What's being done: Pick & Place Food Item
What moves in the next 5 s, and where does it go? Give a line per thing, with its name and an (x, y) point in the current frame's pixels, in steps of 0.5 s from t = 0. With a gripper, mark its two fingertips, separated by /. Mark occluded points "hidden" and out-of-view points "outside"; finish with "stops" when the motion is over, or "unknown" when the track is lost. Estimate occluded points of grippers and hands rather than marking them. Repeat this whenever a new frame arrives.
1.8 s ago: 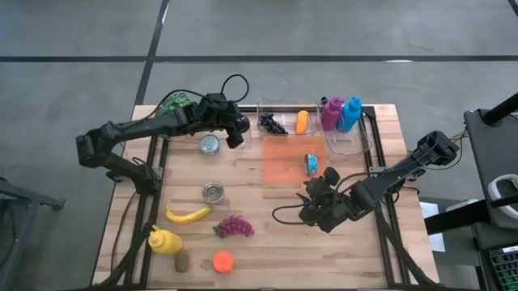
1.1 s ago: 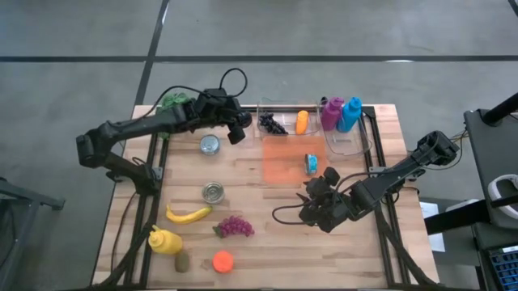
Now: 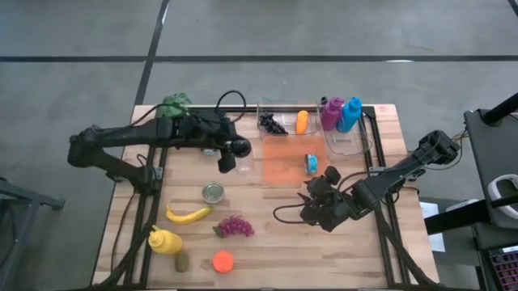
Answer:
clear bottle with black lid: (244, 158) (246, 182) (263, 195) (282, 205) (282, 209) (283, 212) stops
robot's left gripper: (245, 141)/(246, 145) (249, 166)/(249, 171) (267, 178)/(267, 183) (290, 193)/(289, 198) (292, 198)/(291, 203) (292, 200)/(291, 206) (293, 198)/(291, 210) (282, 186)/(279, 202) (250, 183)/(249, 190) (232, 189)/(231, 191) (222, 187)/(222, 189)
robot's right gripper: (298, 193)/(304, 183) (303, 195)/(308, 185) (306, 200)/(311, 189) (308, 203)/(312, 192) (309, 206)/(313, 195) (309, 206)/(313, 195) (309, 206)/(313, 195) (309, 206)/(313, 195) (309, 206)/(313, 195) (309, 206)/(313, 195) (303, 212)/(306, 199)

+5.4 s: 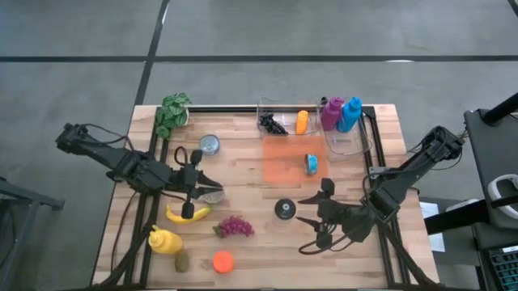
robot's right gripper: (296, 217)/(298, 203) (295, 213)/(298, 200) (295, 212)/(297, 198) (294, 212)/(296, 199) (290, 210)/(292, 197) (285, 210)/(286, 198) (284, 212)/(285, 199) (278, 213)/(279, 201) (279, 214)/(280, 202) stops

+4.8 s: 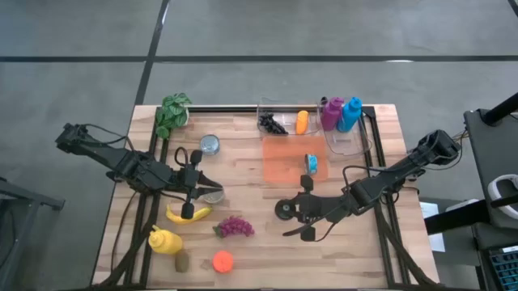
clear bottle with black lid: (283, 214) (283, 214) (284, 211) (288, 202) (303, 179) (313, 165) (322, 157) (331, 149) (334, 145) (341, 142) (349, 136)
robot's right gripper: (280, 210)/(280, 206) (280, 210)/(280, 206) (282, 206)/(282, 202) (289, 195)/(290, 190) (307, 168)/(309, 164) (320, 151)/(322, 147) (334, 137)/(336, 133) (343, 128)/(346, 125) (347, 124)/(349, 122) (351, 121)/(354, 118) (365, 114)/(368, 112)

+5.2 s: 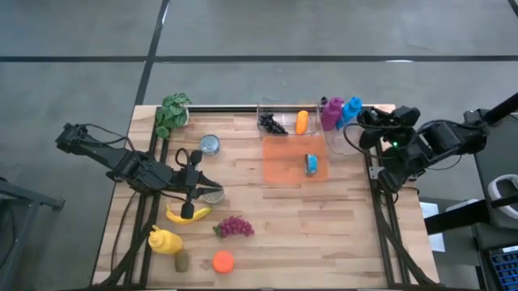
robot's left gripper: (222, 187)/(222, 189) (222, 187)/(222, 189) (222, 187)/(222, 189) (222, 187)/(222, 189) (222, 187)/(222, 189) (222, 187)/(222, 189) (222, 187)/(222, 189) (222, 187)/(222, 189) (222, 187)/(222, 189) (225, 190)/(225, 192) (230, 200)/(229, 202)
robot's right gripper: (366, 111)/(370, 109) (370, 107)/(374, 107) (371, 109)/(375, 109) (368, 112)/(372, 112) (364, 116)/(368, 117) (363, 117)/(368, 117) (361, 116)/(371, 117) (356, 114)/(368, 112) (348, 119)/(355, 117) (332, 129)/(333, 129) (318, 159)/(318, 159)

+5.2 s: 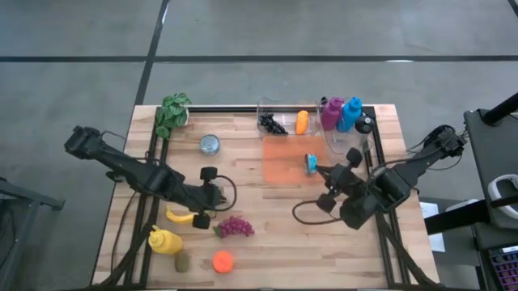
silver tin can: (213, 192) hidden hidden hidden hidden hidden (231, 200) (235, 202) (240, 203) (245, 204) (261, 204)
robot's left gripper: (226, 199)/(226, 201) (219, 193)/(220, 195) (218, 189)/(218, 191) (223, 194)/(224, 195) (224, 194)/(225, 196) (239, 201)/(239, 202) (223, 193)/(223, 195) (219, 193)/(219, 195) (227, 197)/(227, 198) (234, 204)/(234, 206) (250, 211)/(250, 213)

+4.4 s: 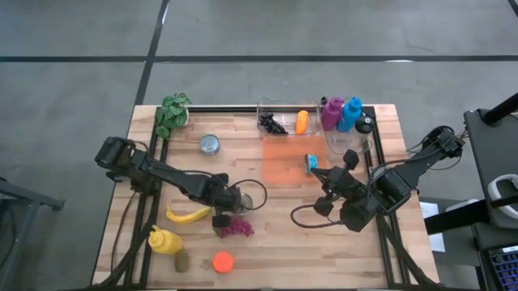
silver tin can: (242, 204) (258, 204) (266, 204) (268, 205) stops
robot's left gripper: (230, 201)/(230, 203) (247, 210)/(247, 212) (248, 206)/(248, 208) (256, 199)/(256, 200) (260, 206)/(259, 208) (254, 207)/(254, 208) (246, 212)/(245, 214) (240, 219)/(240, 221) stops
robot's right gripper: (311, 170)/(311, 170) (311, 170)/(311, 170) (311, 170)/(311, 170) (311, 170)/(311, 170) (311, 171)/(311, 171) (303, 195)/(303, 195) (293, 214)/(293, 214) (280, 220)/(280, 220) (279, 217)/(279, 217) stops

